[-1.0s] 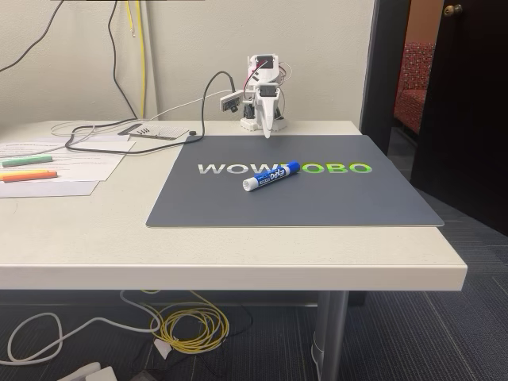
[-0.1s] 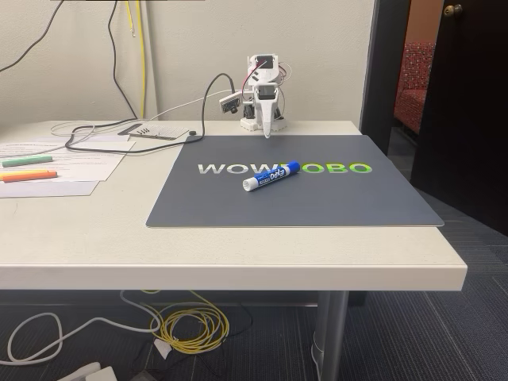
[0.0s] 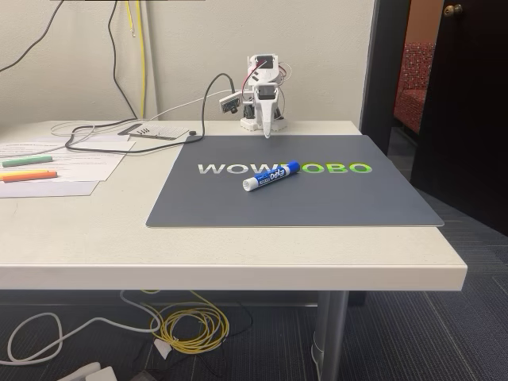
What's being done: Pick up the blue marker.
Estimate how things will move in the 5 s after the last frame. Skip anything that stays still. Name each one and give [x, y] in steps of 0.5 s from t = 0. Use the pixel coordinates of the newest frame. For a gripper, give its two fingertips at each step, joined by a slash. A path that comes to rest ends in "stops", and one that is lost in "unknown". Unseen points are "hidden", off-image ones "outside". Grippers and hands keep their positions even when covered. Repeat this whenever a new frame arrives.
gripper: [267, 138]/[267, 138] [267, 138]/[267, 138] [267, 138]/[267, 138] [267, 128]/[267, 126] [269, 106]/[269, 103] [272, 88]/[273, 87] [270, 103]/[273, 101] [262, 135]/[266, 134] [258, 158]/[269, 156] [264, 167]/[276, 167] [264, 173]/[276, 173]

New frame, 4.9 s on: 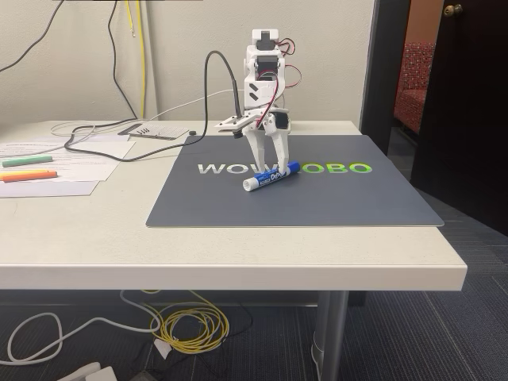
blue Expo marker: [271, 175] [271, 176] [271, 176] [269, 175] [267, 169] [275, 134] [283, 100] [282, 56] [277, 44] [268, 57] [260, 47]
gripper: [265, 173]/[277, 173] [262, 174]/[275, 174] [258, 177]/[271, 178] [260, 178]/[268, 179] [260, 178]/[265, 178] [270, 158]/[275, 157] [277, 103]/[281, 101] [277, 55]/[279, 51] [272, 54]/[272, 49] [261, 64]/[261, 59] [253, 54]/[253, 49]

